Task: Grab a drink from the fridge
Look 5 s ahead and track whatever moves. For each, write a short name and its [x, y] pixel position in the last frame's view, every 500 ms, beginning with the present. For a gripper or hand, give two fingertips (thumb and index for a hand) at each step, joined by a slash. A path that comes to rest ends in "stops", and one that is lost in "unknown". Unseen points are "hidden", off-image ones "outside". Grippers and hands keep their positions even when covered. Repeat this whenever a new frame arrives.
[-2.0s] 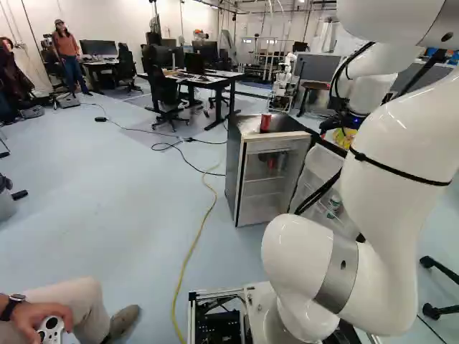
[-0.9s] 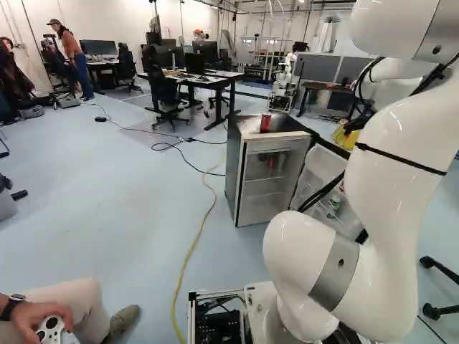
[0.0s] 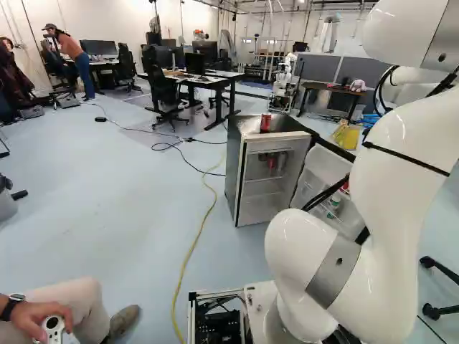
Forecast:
robot's right gripper: [366, 145]/[404, 158] [365, 147]/[403, 161] [362, 152]/[398, 166] [363, 152]/[398, 165] [360, 152]/[393, 167] [361, 152]/[392, 169] [362, 152]/[391, 171] [367, 152]/[396, 171] [365, 156]/[393, 175] [364, 157]/[393, 176] [361, 158]/[390, 178]

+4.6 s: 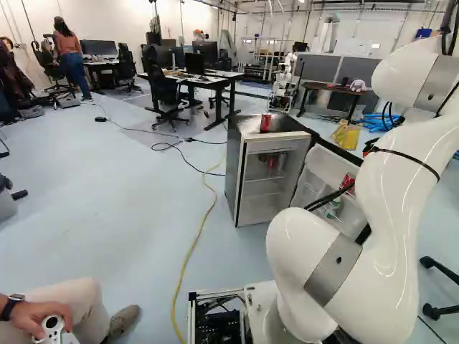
black mini fridge door: [333, 196] [333, 196] [333, 196] [330, 198] [327, 199] [322, 200] [317, 200] [311, 201] [301, 201] [293, 201] [286, 199]
red soda can: [349, 184] [349, 184] [349, 184] [342, 184] [336, 184] [328, 184] [319, 182] [311, 181] [301, 178] [292, 174] [286, 171]
robot's right gripper: [364, 157]/[392, 176] [361, 158]/[390, 178] [358, 160]/[387, 180] [354, 161]/[383, 182] [349, 162]/[378, 183] [343, 163]/[372, 184] [337, 164]/[366, 184] [330, 164]/[359, 185] [321, 164]/[350, 183] [311, 162]/[340, 181] [302, 161]/[330, 178]

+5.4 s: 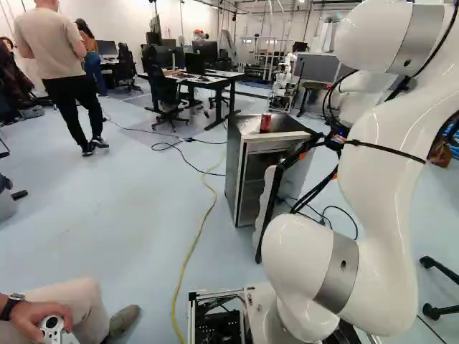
human hand: [42, 340]/[70, 330] [40, 338]/[70, 330] [46, 333]/[69, 331] [48, 333]/[65, 333] [47, 335]/[65, 333] [47, 333]/[70, 330] stops
robot's right gripper: [301, 161]/[329, 178] [306, 165]/[336, 182] [313, 175]/[349, 188] [321, 182]/[359, 187] [330, 187]/[365, 183] [335, 184]/[364, 173] [331, 178]/[355, 163] [325, 175]/[346, 159] [319, 175]/[340, 158] [313, 173]/[333, 156] [307, 170]/[326, 153]

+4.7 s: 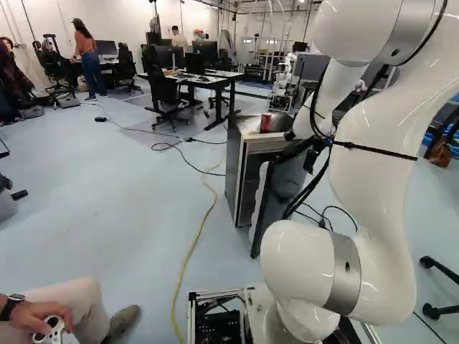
black mini fridge door: [282, 194] [282, 194] [282, 194] [281, 193] [280, 191] [279, 190] [278, 188] stops
human hand: [50, 331]/[70, 330] [50, 331]/[70, 330] [50, 331]/[70, 330] [50, 332]/[70, 330] [50, 332]/[70, 330] [49, 332]/[70, 330] [49, 333]/[70, 330] [48, 334]/[69, 330] [46, 335]/[69, 330] [45, 336]/[69, 330] [42, 339]/[69, 330]
robot's right gripper: [311, 172]/[330, 155] [305, 169]/[323, 152] [300, 167]/[317, 150] [296, 165]/[312, 148] [292, 163]/[308, 145] [288, 161]/[304, 144] [284, 160]/[300, 143] [282, 160]/[299, 144] stops

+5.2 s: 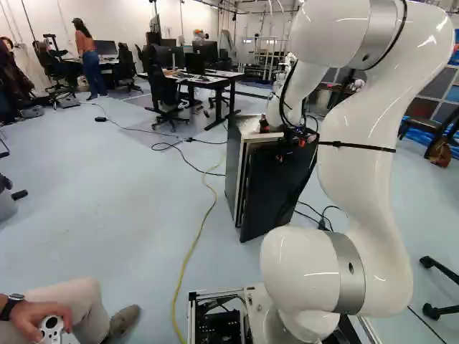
human hand: [40, 340]/[69, 330] [44, 336]/[69, 330] [45, 336]/[69, 330] [48, 334]/[69, 330] [50, 333]/[70, 330] [49, 333]/[70, 330] [49, 333]/[70, 330] [47, 334]/[70, 330] [45, 335]/[70, 330] [42, 337]/[69, 331] [39, 338]/[69, 331]
robot's right gripper: [280, 158]/[300, 144] [280, 160]/[300, 147] [276, 160]/[298, 150] [273, 160]/[296, 152] [272, 159]/[295, 151] [270, 156]/[293, 148] [269, 153]/[291, 146] [267, 151]/[290, 143] [266, 150]/[289, 142] [267, 151]/[289, 143] [266, 156]/[289, 148]

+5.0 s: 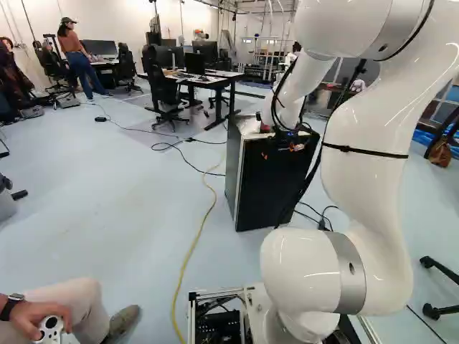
human hand: [39, 338]/[69, 331] [38, 338]/[69, 331] [38, 340]/[69, 331] [49, 335]/[70, 330] [50, 333]/[70, 330] [51, 332]/[70, 330] [52, 331]/[69, 330] [49, 334]/[65, 332] stops
robot's right gripper: [266, 156]/[289, 148] [262, 159]/[288, 155] [258, 152]/[284, 149] [256, 142]/[283, 138] [255, 123]/[281, 121] [258, 110]/[284, 108] [259, 108]/[284, 107] [259, 109]/[283, 110] [259, 114]/[282, 116] [257, 114]/[281, 116] [261, 114]/[276, 116]

